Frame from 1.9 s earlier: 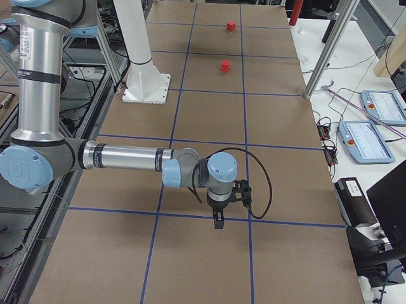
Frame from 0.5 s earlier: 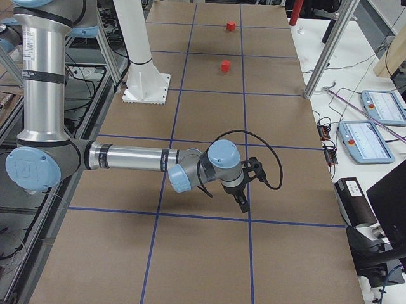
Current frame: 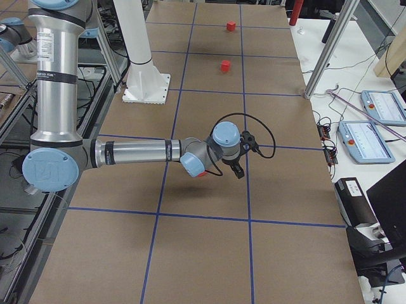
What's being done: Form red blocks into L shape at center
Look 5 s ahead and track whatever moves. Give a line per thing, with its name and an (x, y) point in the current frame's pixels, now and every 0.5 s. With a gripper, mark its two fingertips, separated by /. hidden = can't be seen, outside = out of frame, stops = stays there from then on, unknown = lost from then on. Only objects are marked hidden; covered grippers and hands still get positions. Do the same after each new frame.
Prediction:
red block: (199, 169) (199, 169) (199, 169) (199, 169) (200, 167) (202, 164) (213, 146) (215, 124) (214, 101) (212, 86) (211, 87)
robot's right gripper: (227, 158)/(238, 174) (205, 146)/(212, 161) (199, 154)/(206, 168) (198, 159)/(206, 173) (197, 161)/(205, 174) (199, 160)/(205, 169) (215, 134)/(219, 142) (217, 99)/(218, 106) (214, 83)/(213, 89) stops

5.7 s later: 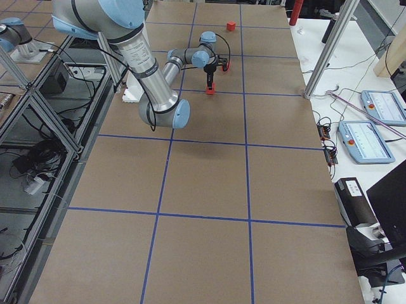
robot's left gripper: outside outside outside outside (247, 4)/(241, 9) (242, 30)/(237, 34) (234, 47)/(228, 52) (233, 56)/(229, 63) (230, 60)/(226, 67) stops
robot's right gripper: (211, 85)/(211, 90) (210, 85)/(210, 91) (210, 83)/(209, 91) (218, 78)/(217, 87) (240, 84)/(241, 94) (251, 109)/(257, 121) (248, 139)/(258, 154) (244, 150)/(254, 166) stops

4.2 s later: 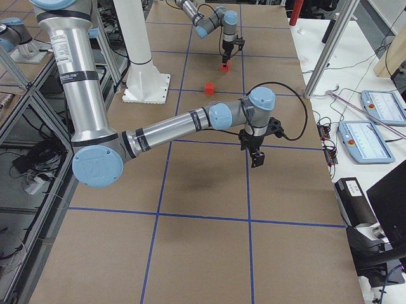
red block: (225, 66) (225, 66) (225, 66) (226, 69) (228, 72) (229, 75) (226, 79) (221, 84) (217, 87) stops
robot's left gripper: (229, 61)/(225, 68) (228, 62)/(225, 69) (228, 63)/(225, 69) (228, 64)/(226, 69) (231, 64)/(229, 69) (232, 73)/(231, 78) (226, 81)/(225, 86) (222, 83)/(221, 89) (221, 85)/(220, 90) stops
robot's right gripper: (243, 151)/(254, 167) (244, 151)/(254, 167) (244, 151)/(254, 167) (244, 151)/(254, 167) (242, 157)/(252, 174) stops

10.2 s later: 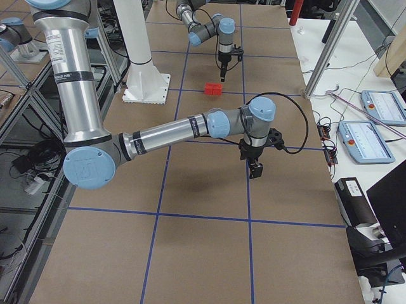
robot's left gripper: (225, 74)/(223, 82) (235, 50)/(231, 57) (240, 28)/(234, 34) (233, 20)/(227, 25) (228, 20)/(222, 25) (230, 20)/(224, 25) (234, 21)/(229, 26) stops
robot's right gripper: (243, 160)/(252, 178) (242, 170)/(249, 189) (231, 195)/(233, 217) (227, 199)/(228, 222) stops

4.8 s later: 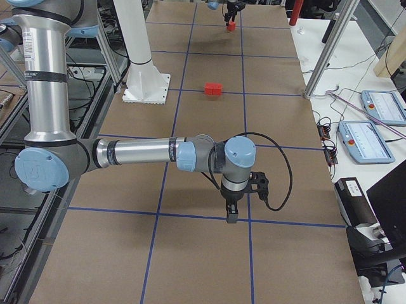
red block: (231, 26) (233, 25) (235, 25) (237, 24) (238, 32) (240, 40) (239, 49) (234, 59) (228, 69) (223, 75) (220, 78)
robot's left gripper: (233, 23)/(228, 27) (233, 23)/(228, 27) (233, 25)/(229, 27) (239, 23)/(235, 25) (248, 21)/(243, 24) (248, 32)/(242, 35) (245, 47)/(237, 48) (240, 58)/(232, 59) (233, 68)/(225, 68) (228, 75)/(220, 74) (224, 79)/(216, 78)

